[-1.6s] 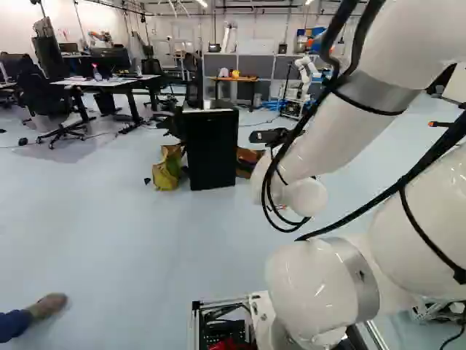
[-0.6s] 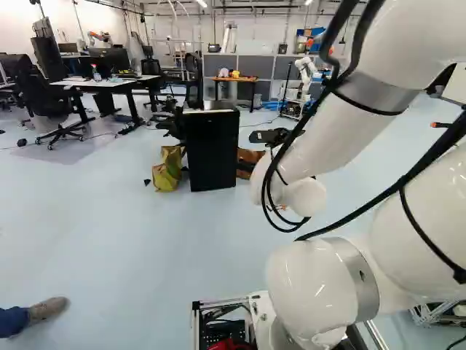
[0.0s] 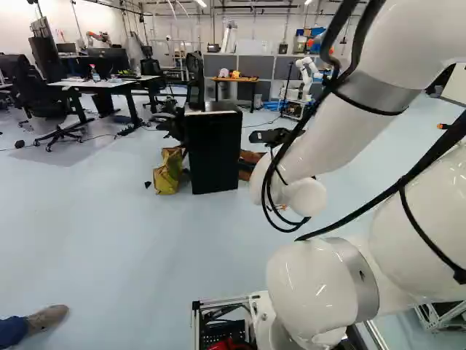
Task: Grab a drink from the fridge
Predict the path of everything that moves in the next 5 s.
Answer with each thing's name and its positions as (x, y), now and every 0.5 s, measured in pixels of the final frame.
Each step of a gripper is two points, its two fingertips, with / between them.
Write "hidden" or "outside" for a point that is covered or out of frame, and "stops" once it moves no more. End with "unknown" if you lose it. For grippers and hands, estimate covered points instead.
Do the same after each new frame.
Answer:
black mini fridge door: (214, 153) (216, 155) (219, 158) (220, 160) (222, 163) (223, 165) (228, 168) (233, 171) (238, 174) (244, 177) (250, 179)

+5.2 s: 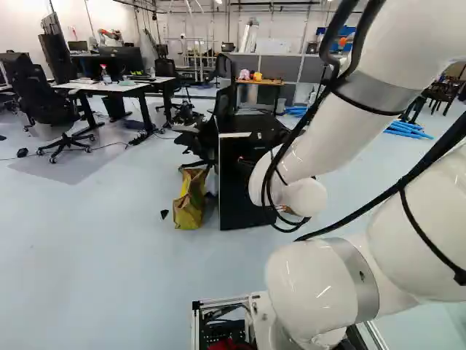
black mini fridge door: (252, 181) (256, 183) (261, 187) stops
robot's right gripper: (241, 159)/(272, 158) (241, 159)/(272, 158) (241, 159)/(272, 158) (241, 159)/(272, 158) (237, 157)/(268, 156) (234, 154)/(265, 154) (229, 148)/(260, 150) (227, 147)/(258, 150) (226, 150)/(257, 154) (224, 152)/(255, 156) (221, 150)/(251, 154)

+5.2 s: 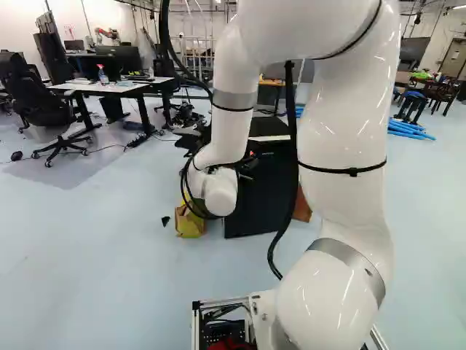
black mini fridge door: (261, 187) (261, 187) (261, 187) (261, 187) (261, 187) (261, 187) (261, 187) (261, 187) (261, 187) (261, 189) (263, 196)
robot's right gripper: (220, 149)/(250, 153) (220, 148)/(248, 153) (222, 150)/(248, 155) (223, 148)/(247, 156) (223, 146)/(247, 154) (224, 144)/(247, 153) (224, 144)/(248, 154) (225, 145)/(248, 154) (227, 146)/(250, 155) (229, 147)/(252, 157) (234, 149)/(256, 160)

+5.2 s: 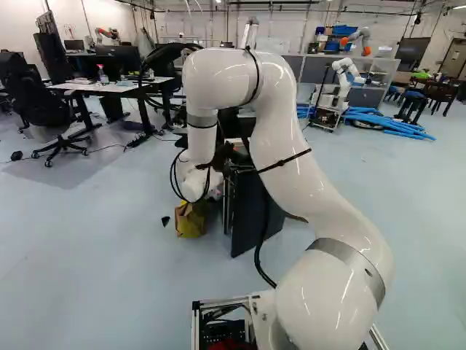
black mini fridge door: (264, 199) (265, 202) (268, 205) (270, 209) (273, 212) (279, 216) (286, 219) (293, 221) (297, 222) (302, 222) (308, 221)
robot's right gripper: (236, 150)/(258, 162) (241, 153)/(263, 166) (247, 158)/(270, 172) (253, 165)/(277, 179) (262, 171)/(287, 186) (275, 178)/(300, 195) (289, 183)/(314, 203) (302, 186)/(323, 211) (309, 184)/(325, 210) (315, 182)/(325, 210) (324, 181)/(327, 209)

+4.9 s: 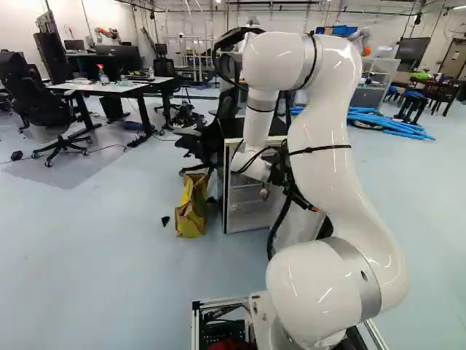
black mini fridge door: (307, 221) (312, 220) (320, 217) (325, 214) (330, 210) (334, 206) (337, 202) stops
robot's right gripper: (322, 181)/(327, 208) (332, 186)/(327, 213) (340, 186)/(330, 211) (349, 184)/(336, 208) (358, 181)/(341, 204) (366, 179)/(347, 201) (373, 175)/(355, 197) (373, 167)/(361, 191) (370, 162)/(365, 188) (361, 157)/(367, 182) (347, 151)/(363, 175)

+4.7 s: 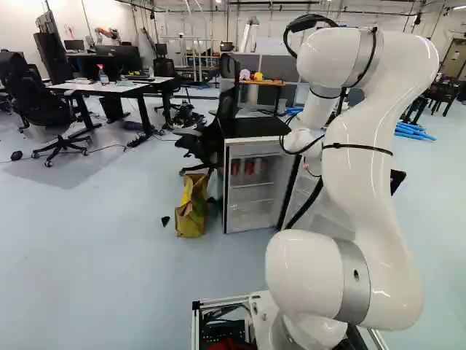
robot's right gripper: (356, 154)/(366, 180) (341, 149)/(360, 172) (324, 146)/(349, 165) (305, 145)/(333, 160) (285, 148)/(315, 157) (266, 153)/(297, 158) (251, 166)/(279, 165) (247, 176)/(274, 174) (246, 181)/(273, 179) (245, 186)/(271, 185) (245, 190)/(271, 189)

